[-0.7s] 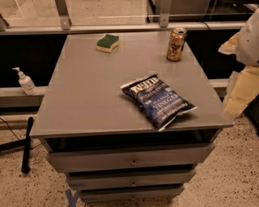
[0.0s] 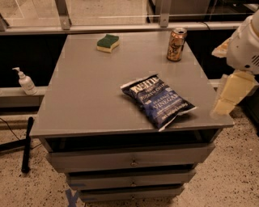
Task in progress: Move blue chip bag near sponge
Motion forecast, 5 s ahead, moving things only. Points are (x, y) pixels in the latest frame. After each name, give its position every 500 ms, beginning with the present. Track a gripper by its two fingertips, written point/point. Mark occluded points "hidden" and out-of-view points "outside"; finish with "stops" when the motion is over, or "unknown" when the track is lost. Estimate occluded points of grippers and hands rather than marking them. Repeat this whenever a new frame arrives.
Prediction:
blue chip bag: (157, 101) (157, 101) (157, 101) (157, 101) (151, 101) (145, 98) (145, 93) (144, 81) (143, 69) (125, 54) (122, 47)
robot gripper with yellow fingers: (215, 116)/(212, 54) (199, 119)/(201, 64) (185, 126)/(190, 75) (171, 131)/(177, 85) (162, 120)/(167, 95) (158, 106)/(161, 97) (156, 91)/(158, 85) (156, 77)/(158, 72) (155, 64)/(157, 59) (135, 50)/(137, 46) (129, 42)/(131, 38)

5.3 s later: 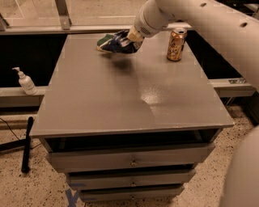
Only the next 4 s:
blue chip bag: (123, 43) (132, 42) (137, 39) (137, 37) (131, 39) (126, 41) (121, 44) stops
green and yellow sponge: (108, 43) (108, 42) (108, 42) (107, 42) (103, 42) (101, 42) (99, 42) stops
robot gripper with yellow fingers: (127, 38)/(129, 35) (137, 35)/(139, 32) (141, 32)/(144, 30) (140, 30)/(143, 28) (134, 32)/(137, 30) (127, 35)/(130, 33) (117, 42)/(120, 37) (111, 52)/(122, 31) (116, 55)/(130, 32)

